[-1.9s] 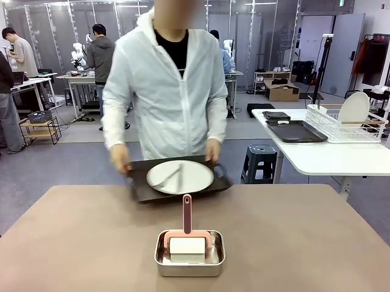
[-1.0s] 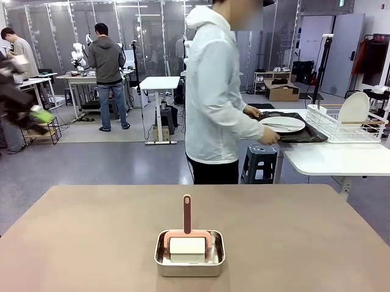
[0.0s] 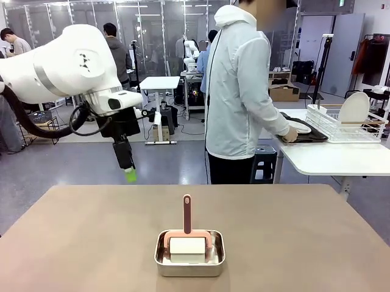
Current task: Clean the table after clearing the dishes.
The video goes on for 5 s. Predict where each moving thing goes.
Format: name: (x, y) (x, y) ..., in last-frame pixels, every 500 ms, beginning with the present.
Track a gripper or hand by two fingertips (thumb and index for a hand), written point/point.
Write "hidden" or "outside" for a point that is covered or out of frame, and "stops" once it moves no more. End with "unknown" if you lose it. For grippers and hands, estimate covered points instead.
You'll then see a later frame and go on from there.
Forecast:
pink lint roller: (188, 234) (188, 234) (188, 234) (188, 234) (188, 234) (188, 234) (188, 234) (188, 234) (188, 233) (188, 232) (179, 222)
metal table knife: (292, 127) (295, 128) (294, 126) (290, 121) (287, 117) (285, 107) (286, 96) (284, 98) (284, 99) (302, 85) (314, 81)
dark gray dishcloth: (276, 116) (276, 116) (276, 112) (275, 105) (274, 99) (287, 96) (289, 94) (285, 94) (283, 95) hidden hidden
human hand on the left: (297, 134)/(294, 141) (288, 135)/(285, 141) (286, 130)/(282, 136) (289, 123)/(285, 128) (292, 115)/(288, 120) (292, 101)/(288, 107) (288, 91)/(285, 100) (285, 93)/(282, 100) (285, 94)/(284, 100) (302, 84)/(302, 89) (314, 78)/(315, 83)
human hand on the right: outside (275, 108)/(279, 108) outside outside outside (280, 91)/(286, 93) (282, 91)/(289, 92) (282, 91)/(289, 92) (281, 91)/(289, 93) outside outside
robot's left gripper: (132, 180)/(133, 170) (134, 181)/(134, 170) (144, 194)/(146, 182) (170, 206)/(170, 193) (180, 204)/(180, 192) (188, 206)/(188, 194) (189, 211)/(190, 200) (190, 220)/(191, 210) (189, 218)/(190, 212) (189, 217)/(190, 215) (189, 198)/(189, 196)

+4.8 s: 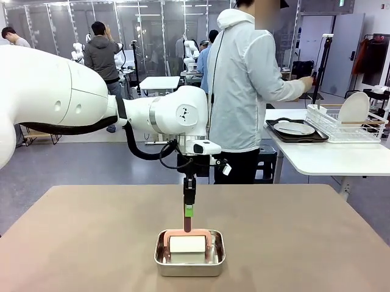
pink lint roller: (188, 232) (167, 207) (146, 181) (143, 185) (140, 188) (140, 202) (139, 215) (132, 220) (115, 221) (93, 221) (73, 219)
metal table knife: (313, 77) (316, 88) (319, 99) (319, 104) (319, 109) stops
metal fork: (291, 130) (291, 130) (291, 130) (285, 121) (280, 113) (281, 108) (284, 105) (281, 104) (288, 96) (303, 83) (313, 101)
dark gray dishcloth: hidden hidden hidden hidden hidden (286, 103) (287, 97) (283, 96) (283, 100) hidden hidden
human hand on the left: (312, 78)/(313, 83) (318, 78)/(319, 83) (324, 77)/(325, 84) (311, 88)/(309, 95) (298, 99)/(293, 106) (287, 98)/(283, 104) (287, 94)/(284, 101) (285, 94)/(283, 100) (288, 92)/(286, 98) (304, 85)/(303, 91) (317, 93)/(315, 101)
robot's left gripper: (189, 216)/(189, 213) (175, 154)/(172, 153) (142, 163)/(136, 164) (140, 172)/(134, 173) (134, 173)/(129, 175) (133, 187)/(128, 190) (131, 200)/(127, 204) (125, 209)/(121, 212) (104, 210)/(100, 213) (83, 210)/(80, 214) (60, 206)/(54, 209)

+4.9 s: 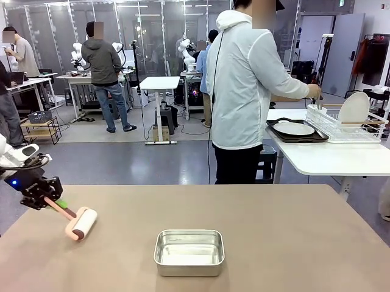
pink lint roller: (74, 220) (66, 218) (57, 217) (52, 216) (49, 214) (43, 207) (39, 195) (36, 184) (33, 178) (32, 179) (38, 178)
white round plate: (294, 128) (294, 128) (294, 128) (290, 121) (288, 107) (296, 104) (303, 101) (310, 98) (325, 99) (353, 108) (348, 112)
human hand on the left: (319, 91)/(317, 98) (309, 105)/(307, 112) (299, 119)/(298, 127) (291, 119)/(290, 126) (290, 103)/(288, 110) (295, 98)/(292, 107) (302, 97)/(299, 105) (308, 97)/(305, 104) (324, 92)/(323, 100) (353, 82)/(360, 92) (359, 92)/(360, 102)
human hand on the right: outside outside outside outside (278, 92)/(284, 95) (276, 94)/(283, 96) (280, 92)/(287, 94) (284, 90)/(290, 92) (286, 89)/(292, 91) outside outside
robot's left gripper: (65, 207)/(60, 210) (46, 205)/(39, 207) (46, 205)/(39, 207) (46, 205)/(39, 207) (46, 201)/(40, 203) (29, 192)/(23, 192) (12, 175)/(4, 175) (26, 163)/(19, 161) (31, 163)/(24, 161) stops

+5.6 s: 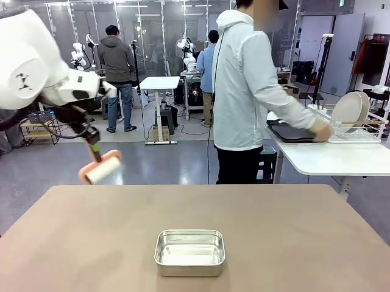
pink lint roller: (99, 162) (143, 177) (172, 196) (183, 212) (185, 221) (185, 228) (185, 234) stops
human hand on the left: (329, 133)/(323, 141) (270, 147)/(265, 151) (259, 150)/(252, 153) (264, 149)/(255, 153) (252, 151)/(244, 155) (209, 154)/(203, 158) (155, 156)/(153, 161) (142, 159)/(138, 165) (151, 163)/(148, 168) (161, 166)/(158, 171) (158, 170)/(155, 175)
human hand on the right: outside (268, 110)/(274, 112) (266, 110)/(271, 111) outside (250, 142)/(252, 145) (240, 147)/(242, 152) (223, 156)/(225, 161) (214, 159)/(218, 164) (222, 163)/(224, 168) (229, 167)/(231, 173) (219, 172)/(220, 177)
robot's left gripper: (92, 149)/(88, 146) (144, 158)/(142, 154) (170, 182)/(170, 177) (185, 196)/(185, 191) (185, 204)/(186, 200) (187, 211)/(187, 207) (187, 220)/(188, 216) (187, 220)/(187, 214) (190, 216)/(190, 205) (191, 211)/(191, 196) (191, 211)/(190, 196)

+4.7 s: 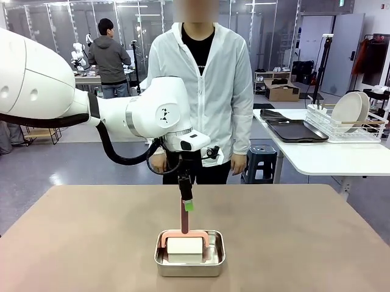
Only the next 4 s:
human hand on the left: (165, 168)/(162, 173) (153, 171)/(151, 176) (149, 171)/(147, 176) (150, 170)/(148, 176) (153, 170)/(150, 176) stops
human hand on the right: (232, 169)/(233, 175) (210, 174)/(212, 179) (207, 174)/(208, 179) (209, 173)/(210, 179) (212, 172)/(214, 178) stops
robot's left gripper: (190, 210)/(189, 195) (191, 211)/(191, 196) (191, 211)/(191, 196) (181, 185)/(177, 181) (123, 139)/(118, 154) (39, 165)/(30, 184) (13, 172)/(12, 195) (10, 175)/(8, 198) (11, 175)/(8, 198)

